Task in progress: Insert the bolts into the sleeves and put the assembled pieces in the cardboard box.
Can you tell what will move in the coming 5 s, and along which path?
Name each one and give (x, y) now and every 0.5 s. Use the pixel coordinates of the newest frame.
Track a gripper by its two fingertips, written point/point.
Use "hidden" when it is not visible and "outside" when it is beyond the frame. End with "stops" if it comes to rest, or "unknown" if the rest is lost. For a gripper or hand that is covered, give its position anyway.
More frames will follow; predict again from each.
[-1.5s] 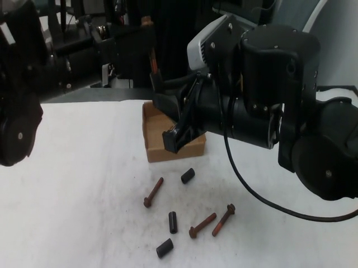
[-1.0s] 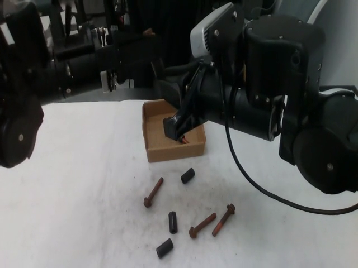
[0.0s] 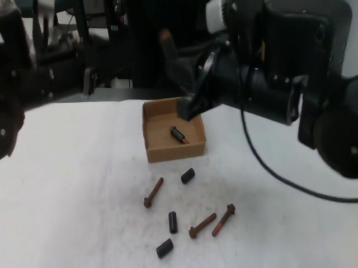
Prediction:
rusty bolt: (173, 59) (182, 71) (190, 84) (189, 98) (180, 113) (195, 114) (189, 133) (185, 135) stops
black sleeve: (171, 53) (179, 66) (187, 80) (186, 95) (178, 111) hidden (189, 132) (185, 134) stops
left gripper: (134, 56)/(131, 45) (124, 102)/(121, 92) (115, 148)/(110, 138) (110, 165)/(106, 156) (109, 162)/(105, 155) (107, 172)/(104, 165) (108, 171)/(104, 163) (118, 170)/(114, 163) (135, 183)/(130, 174) (139, 194)/(134, 184) (149, 204)/(153, 193)
right gripper: (168, 69)/(173, 62) (177, 80)/(183, 73) (186, 91)/(193, 84) (185, 103)/(192, 97) (176, 116)/(183, 111) (191, 117)/(198, 111) (188, 107)/(202, 101) (201, 101)/(216, 95) (213, 149)/(227, 143) (220, 181)/(232, 174) (246, 150)/(252, 139)

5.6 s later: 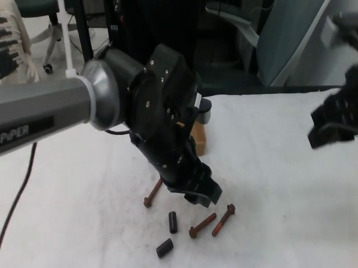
rusty bolt: (224, 220) (224, 220) (224, 220) (224, 220) (224, 220) (224, 220) (224, 220) (224, 220) (225, 221) (224, 221) (229, 198)
left gripper: (193, 202)/(201, 192) (209, 219)/(220, 210) (220, 225)/(218, 215) (228, 225)/(218, 216) (231, 224)/(220, 215) (232, 226)/(221, 216) (233, 227)/(222, 218) (234, 228)/(223, 220) (231, 227)/(223, 220) (229, 225)/(223, 220) (232, 202)/(226, 196)
right gripper: (312, 142)/(314, 124) (326, 166)/(327, 140) (322, 166)/(326, 138) (320, 166)/(326, 137) (320, 166)/(326, 137) (320, 166)/(326, 138) (320, 168)/(326, 139) stops

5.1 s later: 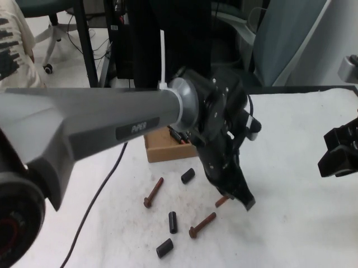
rusty bolt: (229, 195) (202, 190) (211, 130) (203, 96) (172, 102) (140, 109) (119, 103) (96, 89) (78, 84) (69, 84) (63, 84)
left gripper: (233, 198)/(227, 193) (205, 194)/(199, 189) (214, 130)/(210, 123) (207, 94)/(204, 87) (175, 100)/(173, 92) (144, 106)/(141, 98) (123, 101)/(121, 93) (100, 91)/(99, 83) (82, 89)/(81, 80) (73, 91)/(72, 80) (68, 91)/(67, 80)
right gripper: (321, 170)/(327, 140) (320, 170)/(327, 140) (309, 159)/(320, 136) (285, 158)/(297, 140) (242, 175)/(249, 155) (199, 192)/(201, 170) (175, 199)/(168, 181) (177, 208)/(164, 192) (178, 215)/(172, 202) (172, 218)/(180, 209) (168, 223)/(183, 216)

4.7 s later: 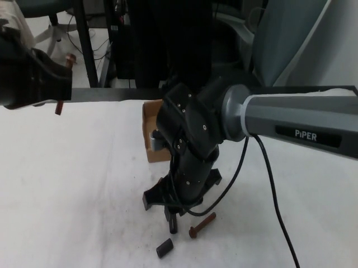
rusty bolt: (65, 84) (62, 83) (59, 82) (57, 81) (56, 83) (56, 85) (66, 66) (87, 40) (117, 8) (136, 13) (140, 27)
black sleeve: (173, 222) (173, 222) (173, 222) (173, 222) (173, 222) (173, 222) hidden hidden (169, 126) (154, 99) (157, 102)
left gripper: (70, 91)/(68, 80) (67, 91)/(65, 80) (64, 91)/(63, 79) (61, 91)/(60, 78) (60, 93)/(60, 80) (59, 95)/(59, 82) (70, 68)/(68, 57) outside outside (141, 11)/(138, 6) (141, 24)/(139, 17)
right gripper: (169, 219)/(183, 212) (168, 225)/(182, 219) (167, 231)/(181, 227) (167, 236)/(180, 232) (168, 235)/(179, 231) (169, 233)/(178, 230) (160, 151)/(165, 144) (161, 127)/(165, 118) (169, 142)/(172, 133) (154, 118)/(157, 110) (156, 121)/(160, 113)

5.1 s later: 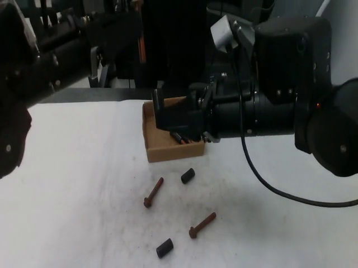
rusty bolt: (140, 30) (144, 26) (144, 24) (144, 23) (151, 28) (153, 27) (149, 22) (150, 27) stops
black sleeve: (159, 105) (157, 92) (155, 80) (154, 74) (151, 75) (150, 82) (150, 88) (151, 85) (154, 86) (157, 88) (158, 87)
left gripper: (142, 27)/(139, 20) (145, 22)/(142, 15) (145, 19)/(143, 12) (145, 19)/(143, 12) (152, 24)/(149, 17) (154, 23)/(151, 16) (150, 18)/(147, 12) (151, 22)/(148, 15) stops
right gripper: (158, 123)/(162, 116) (156, 111)/(159, 103) (153, 99)/(157, 92) (152, 93)/(156, 86) (149, 95)/(153, 88) (148, 102)/(152, 94) (148, 107)/(152, 100) (149, 104)/(153, 97) (152, 105)/(157, 98) (156, 106)/(161, 98) (156, 105)/(162, 97)

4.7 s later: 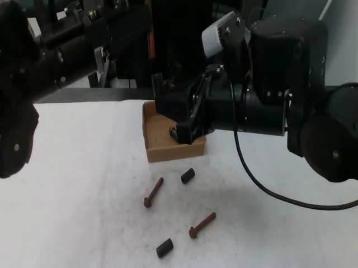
rusty bolt: (150, 25) (148, 27) (145, 29) (147, 29) (152, 31) (152, 31) (152, 33) (153, 35) (153, 36) (156, 42) (163, 75)
black sleeve: (159, 89) (158, 85) (157, 81) (157, 80) (157, 80) (157, 80) (157, 80) (156, 76) (156, 73) (158, 70) (162, 68)
left gripper: (151, 21)/(148, 14) (149, 24)/(146, 17) (147, 27)/(144, 20) (149, 27)/(146, 20) (153, 27)/(150, 20) (153, 27)/(150, 20) (154, 30)/(151, 23) (154, 32)/(151, 25) (155, 34)/(152, 27) (156, 38)/(153, 30) (161, 46)/(157, 33)
right gripper: (157, 107)/(162, 99) (156, 103)/(161, 96) (155, 100)/(160, 92) (154, 99)/(159, 91) (154, 99)/(159, 91) (154, 99)/(159, 91) (154, 99)/(159, 91) (154, 95)/(159, 88) (154, 92)/(159, 84) (156, 88)/(161, 81) (159, 87)/(164, 79)

